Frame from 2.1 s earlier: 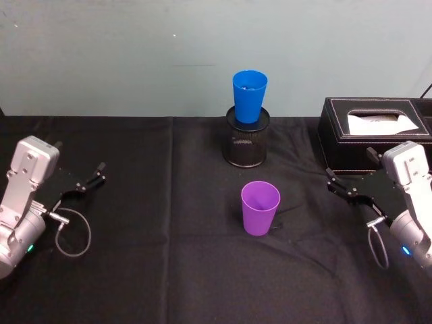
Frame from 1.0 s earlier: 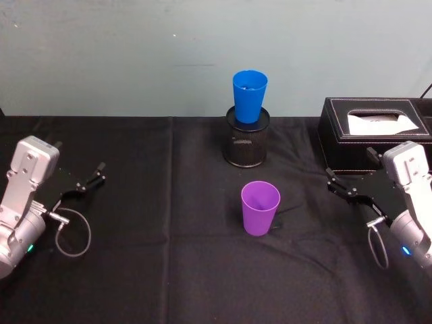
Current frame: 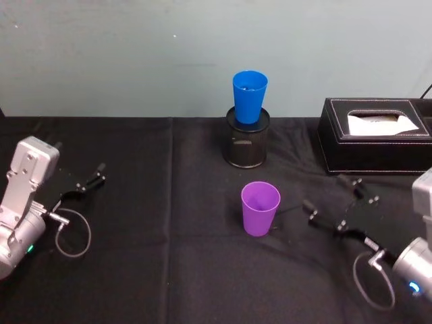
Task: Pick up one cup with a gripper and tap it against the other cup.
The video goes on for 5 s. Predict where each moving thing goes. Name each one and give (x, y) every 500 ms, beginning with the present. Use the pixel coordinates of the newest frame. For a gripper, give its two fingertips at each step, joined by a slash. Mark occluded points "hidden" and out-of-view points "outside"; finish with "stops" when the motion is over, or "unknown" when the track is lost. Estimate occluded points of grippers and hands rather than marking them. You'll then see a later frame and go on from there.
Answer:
purple plastic cup: (260, 207) (260, 207) (260, 207) (260, 207) (260, 207) (259, 206) (261, 191) (265, 166) (265, 155) (264, 152) (263, 151)
robot's right gripper: (306, 202)/(339, 178) (266, 228)/(295, 200) (249, 220)/(278, 193) (239, 211)/(267, 185) (236, 209)/(265, 184) (238, 206)/(262, 185) (243, 193)/(265, 175) (246, 156)/(269, 140) (242, 145)/(265, 128) stops

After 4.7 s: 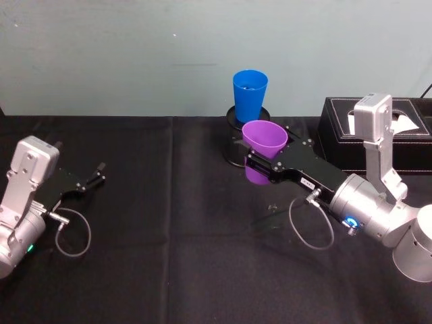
purple plastic cup: (263, 151) (263, 151) (263, 151) (263, 151) (263, 151) (263, 151) (263, 151) (263, 151) (263, 151) (260, 144) (253, 129)
robot's right gripper: (241, 145)/(265, 127) (242, 145)/(265, 127) (242, 145)/(265, 127) (242, 145)/(265, 127) (242, 145)/(265, 127) (242, 145)/(265, 127) (242, 145)/(265, 127) (242, 145)/(265, 127) (242, 145)/(265, 127) (241, 141)/(265, 124) (233, 121)/(256, 107)

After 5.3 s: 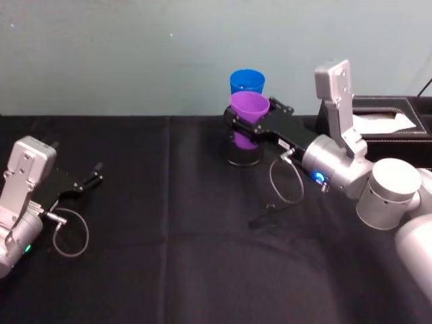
purple plastic cup: (249, 119) (251, 107) (253, 97) (253, 95) stops
robot's right gripper: (232, 113)/(255, 99) (235, 100)/(258, 88) (236, 89)/(260, 77) stops

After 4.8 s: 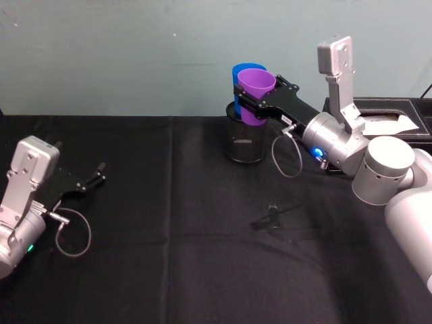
purple plastic cup: (256, 95) (256, 95) (254, 107) (258, 140) (260, 180) (258, 201) (256, 207) (256, 209) stops
robot's right gripper: (236, 88)/(260, 76) (236, 88)/(260, 76) (235, 95)/(258, 82) (238, 130)/(261, 115) (241, 177)/(265, 161) (237, 199)/(261, 182) (235, 203)/(259, 186) (233, 206)/(263, 184) (230, 178)/(264, 153) (278, 143)/(318, 130) (299, 165)/(338, 157)

